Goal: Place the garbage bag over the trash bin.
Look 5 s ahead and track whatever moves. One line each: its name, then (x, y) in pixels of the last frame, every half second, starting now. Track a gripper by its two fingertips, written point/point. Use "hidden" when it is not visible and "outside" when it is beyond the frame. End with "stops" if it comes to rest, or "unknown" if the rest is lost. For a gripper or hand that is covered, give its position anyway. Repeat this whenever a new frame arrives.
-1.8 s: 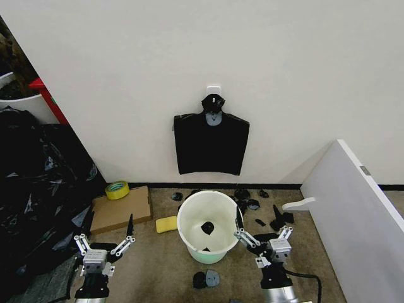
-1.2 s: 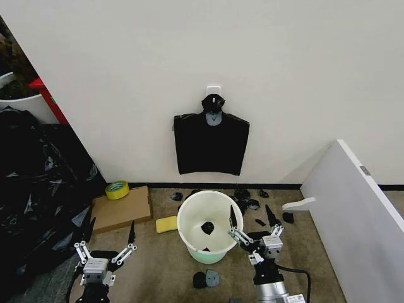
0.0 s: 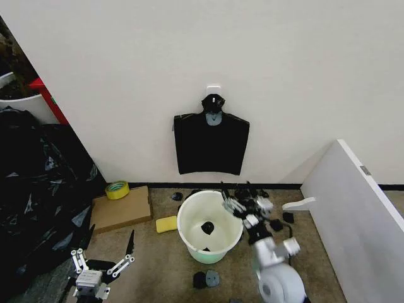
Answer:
black garbage bag: (211, 139) (211, 139) (211, 139) (211, 139) (211, 139) (211, 143) (210, 148) (210, 154) (209, 158) (208, 161) (209, 164)
robot's left gripper: (94, 227)/(131, 232) (97, 225)/(135, 231) (97, 223)/(135, 228) (97, 220)/(136, 226) (98, 220)/(137, 225) (101, 218)/(140, 224) (105, 217)/(142, 223) (107, 215)/(144, 222) (108, 213)/(145, 220) stops
robot's right gripper: (244, 180)/(223, 181) (223, 146)/(206, 145) (221, 131)/(204, 128) (220, 121)/(209, 119) (214, 119)/(212, 119) (215, 130)/(215, 130) (213, 163)/(213, 163) (209, 190)/(209, 191) (210, 203)/(210, 203) (211, 219)/(211, 219) (210, 237)/(210, 237)

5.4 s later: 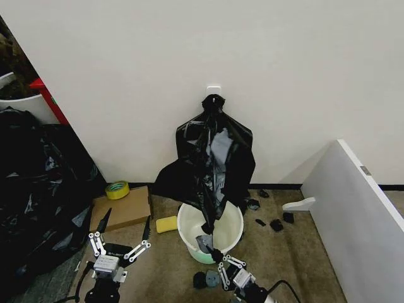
black garbage bag: (209, 167) (213, 164) (213, 152) (213, 152) stops
robot's left gripper: (111, 211)/(147, 218) (112, 211)/(148, 218) (113, 208)/(148, 215) (112, 210)/(147, 216) (110, 206)/(146, 212) (111, 204)/(146, 210) (115, 198)/(150, 203) (142, 167)/(168, 175) (176, 156)/(199, 166) (187, 159)/(199, 164) (193, 162)/(193, 162)
robot's right gripper: (208, 247)/(208, 247) (213, 231)/(211, 232) (238, 209)/(221, 217) (229, 182)/(206, 188) (220, 172)/(206, 174) (214, 174)/(212, 175) (216, 172)/(216, 172) (220, 179)/(220, 179) stops

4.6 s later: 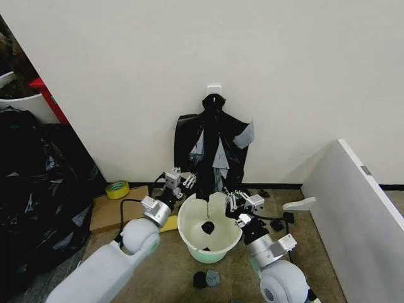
black garbage bag: (215, 155) (214, 155) (211, 159) (212, 164) (213, 165) (213, 163) (212, 164) (211, 165) (211, 169) (214, 185) (218, 202)
robot's left gripper: (189, 160)/(198, 164) (193, 160)/(193, 160) (185, 156)/(185, 156) (198, 169)/(198, 169) (197, 170)/(197, 171) (195, 166)/(195, 166) (195, 166)/(195, 166) (196, 165)/(196, 165) (197, 172)/(198, 172) (203, 185)/(204, 185) (204, 186)/(205, 186)
robot's right gripper: (223, 178)/(223, 178) (223, 178)/(223, 178) (227, 179)/(227, 179) (229, 187)/(229, 187) (232, 186)/(226, 187) (263, 169)/(249, 169) (253, 169)/(244, 170) (247, 170)/(247, 170) (247, 176)/(247, 176) (251, 187)/(250, 187) (249, 190)/(249, 190)

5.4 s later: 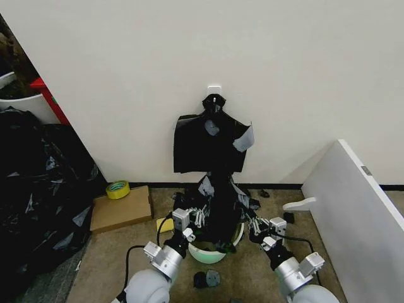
black garbage bag: (215, 210) (215, 216) (213, 224) (210, 232) (208, 236) stops
robot's left gripper: (207, 198)/(207, 198) (188, 207)/(188, 207) (177, 230)/(177, 230) (167, 243)/(167, 243) (161, 247)/(161, 247) (161, 236)/(161, 236) (154, 240)/(161, 241) (150, 241)/(170, 246) (154, 237)/(178, 245) (155, 233)/(179, 242) (134, 226)/(164, 232)
robot's right gripper: (243, 205)/(243, 205) (246, 226)/(246, 226) (248, 237)/(248, 237) (251, 250)/(250, 250) (252, 255)/(252, 255) (252, 248)/(252, 248) (252, 253)/(245, 254) (260, 249)/(239, 258) (257, 246)/(239, 270) (253, 235)/(234, 260) (260, 189)/(242, 206)

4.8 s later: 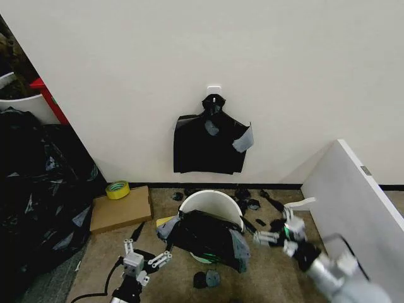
black garbage bag: (206, 238) (206, 237) (207, 236) (207, 236) (208, 238) (215, 236) (214, 230) (203, 222) (201, 227) (199, 225) (200, 222)
pale green trash bin: (210, 226) (210, 226) (211, 226) (211, 225) (212, 225) (223, 222) (228, 218) (219, 217) (216, 224) stops
robot's left gripper: (146, 224)/(173, 233) (118, 235)/(150, 236) (114, 244)/(148, 244) (122, 244)/(156, 245) (123, 241)/(157, 242) (129, 239)/(162, 241) (130, 239)/(163, 242) (127, 241)/(161, 243) (128, 241)/(161, 243) (129, 242)/(162, 244) (143, 231)/(175, 236)
robot's right gripper: (265, 200)/(243, 218) (244, 187)/(230, 202) (226, 187)/(215, 201) (217, 195)/(212, 204) (218, 200)/(217, 201) (240, 199)/(239, 200) (252, 204)/(251, 204) (246, 210)/(245, 210) (243, 220)/(243, 220) (239, 222)/(238, 222) (254, 218)/(241, 213)

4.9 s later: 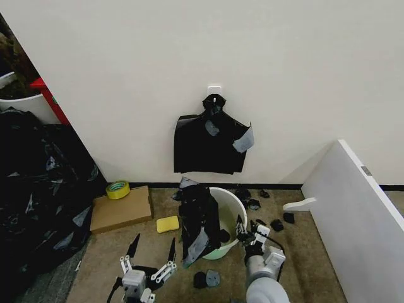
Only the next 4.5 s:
black garbage bag: (200, 222) (200, 222) (200, 222) (200, 222) (200, 222) (200, 222) (201, 219) (194, 217) (188, 222) (187, 226)
pale green trash bin: (213, 223) (213, 222) (213, 222) (213, 222) (213, 222) (213, 222) (213, 220) (208, 217) (203, 222) (202, 228)
robot's left gripper: (140, 237)/(173, 240) (154, 226)/(181, 232) (156, 212)/(179, 218) (171, 207)/(192, 211) (178, 209)/(198, 211) (184, 212)/(197, 213) (188, 212)/(189, 212) (180, 205)/(181, 205) (174, 208)/(174, 208) (173, 209)/(173, 209)
robot's right gripper: (249, 221)/(239, 216) (269, 213)/(246, 206) (262, 199)/(234, 201) (263, 201)/(234, 204) (262, 205)/(233, 209) (262, 205)/(233, 208) (262, 205)/(234, 208) (258, 197)/(229, 203) (222, 200)/(197, 216) (208, 201)/(188, 210)

